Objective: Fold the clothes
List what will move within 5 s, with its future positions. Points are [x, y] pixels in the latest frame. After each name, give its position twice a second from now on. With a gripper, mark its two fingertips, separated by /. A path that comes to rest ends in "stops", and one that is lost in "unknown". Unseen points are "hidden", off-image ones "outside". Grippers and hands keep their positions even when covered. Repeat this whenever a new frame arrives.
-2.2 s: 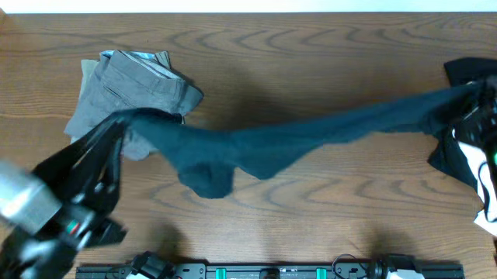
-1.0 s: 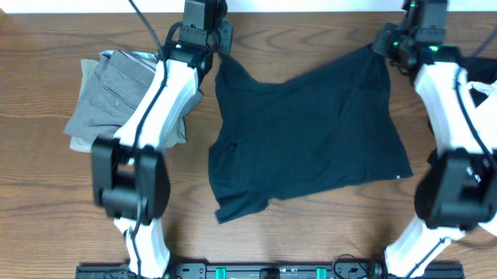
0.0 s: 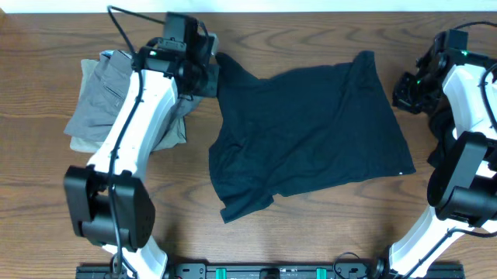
dark teal t-shirt: [301, 136] [309, 135] [322, 134] [321, 133] [321, 133] [321, 133] [321, 133] [320, 133] [317, 134] stops
robot's left gripper: [212, 87]/[221, 88] [235, 102]/[244, 104] [234, 101]/[251, 106] [243, 122]/[247, 123] [242, 121]/[252, 124] [228, 120]/[249, 125] [232, 143]/[235, 143] [227, 147]/[227, 147] [216, 154]/[217, 154] [203, 137]/[217, 138] [229, 119]/[230, 120]
robot's right gripper: [397, 105]/[401, 107] [394, 135]/[397, 136] [427, 154]/[428, 155] [430, 144]/[434, 147] [424, 96]/[427, 98] [323, 99]/[325, 100] [313, 106]/[314, 106] [312, 107]/[313, 107] [312, 107]/[313, 108] [319, 106]/[322, 107] [351, 108]/[351, 108]

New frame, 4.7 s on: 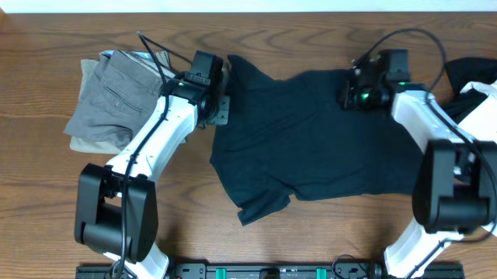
dark teal t-shirt: [315, 134] [315, 134] [304, 119] [299, 113] stops
robot's left gripper: [212, 112]/[222, 113] [229, 125]/[231, 125] [214, 98]/[215, 99] [199, 81]/[209, 83] [178, 89]/[204, 91] [211, 171]/[235, 173] [222, 190]/[240, 189] [238, 200]/[244, 199] [241, 189]/[242, 189] [239, 180]/[241, 180] [239, 180]/[240, 180]
robot's right gripper: [337, 97]/[339, 97] [354, 113]/[354, 113] [346, 91]/[346, 91] [334, 80]/[340, 83] [371, 72]/[382, 76] [375, 93]/[387, 99] [375, 95]/[388, 101] [376, 96]/[389, 102] [394, 117]/[406, 125] [404, 151]/[414, 160] [395, 151]/[406, 163]

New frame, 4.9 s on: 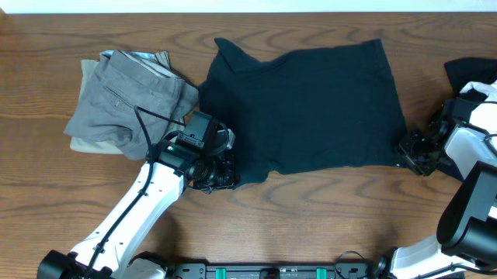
robot's left gripper: [239, 180]/[240, 180] [239, 181]/[240, 181] [239, 181]/[240, 181] [239, 181]/[240, 181] [235, 194]/[236, 194] [238, 168]/[239, 168] [230, 142]/[231, 143] [230, 122]/[231, 122] [224, 115]/[225, 116] [205, 111]/[231, 115] [199, 124]/[229, 129]
robot's right gripper: [395, 151]/[406, 164] [397, 155]/[407, 167] [398, 158]/[409, 170] [405, 172]/[405, 172] [422, 161]/[422, 161] [423, 132]/[423, 132] [412, 106]/[412, 106] [407, 105]/[407, 105] [407, 105]/[407, 105] [406, 101]/[411, 109] [393, 95]/[400, 103]

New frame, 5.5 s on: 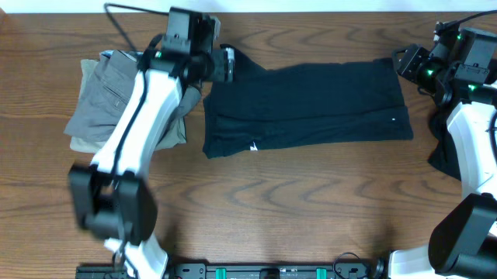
robot's left gripper: [208, 63]/[237, 64] [223, 49]/[244, 47] [212, 49]/[231, 44] [213, 48]/[231, 44] [222, 51]/[239, 48] [226, 49]/[235, 48] [233, 49]/[234, 49] [230, 42]/[231, 41] [232, 38]/[233, 38] [244, 52]/[245, 52] [244, 53]/[245, 53]
robot's right gripper: [393, 52]/[406, 59] [391, 60]/[404, 68] [387, 65]/[399, 73] [378, 75]/[389, 81] [379, 75]/[389, 82] [378, 77]/[389, 83] [378, 77]/[389, 83] [396, 61]/[408, 68] [399, 51]/[412, 56] [388, 52]/[402, 58] [382, 55]/[396, 62]

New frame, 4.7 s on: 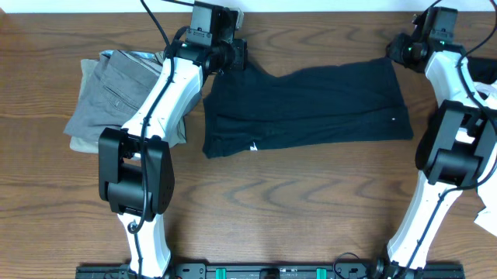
dark teal t-shirt: [304, 106] [304, 106] [304, 107] [306, 111] [307, 115] [307, 119] [307, 120] [307, 120] [307, 120] [318, 119] [322, 115]
robot's left gripper: [244, 52]/[245, 52] [244, 54]/[245, 54] [243, 59]/[244, 59] [231, 61]/[232, 61] [225, 93]/[226, 93] [228, 109]/[229, 109] [215, 105]/[227, 108] [212, 105]/[225, 107] [198, 91]/[218, 95] stops
robot's right gripper: [388, 48]/[402, 54] [383, 57]/[393, 62] [387, 61]/[387, 61] [413, 52]/[413, 52] [407, 77]/[407, 77] [407, 82]/[407, 82] [406, 94]/[415, 98] [411, 94]/[425, 97] [391, 113]/[404, 116] [400, 118]/[400, 118] [401, 81]/[401, 81]

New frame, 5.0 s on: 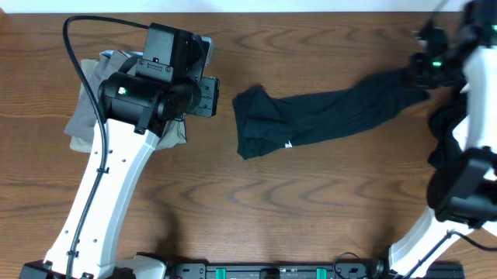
dark teal t-shirt: [322, 115] [301, 120] [299, 120] [294, 120] stops
robot's left gripper: [196, 91]/[217, 95] [196, 92]/[217, 96] [196, 92]/[217, 96] [195, 92]/[218, 96] [194, 97]/[217, 102] [196, 109]/[219, 114] [207, 121]/[237, 120] [212, 125]/[237, 119] [226, 136]/[248, 130] [246, 139]/[258, 137] [223, 152]/[228, 151]
robot's right gripper: [401, 81]/[401, 81] [333, 105]/[333, 105] [304, 124]/[315, 121] [331, 105]/[334, 105] [317, 111]/[317, 111] [299, 94]/[299, 93] [317, 90]/[319, 90] [340, 83]/[344, 84] stops

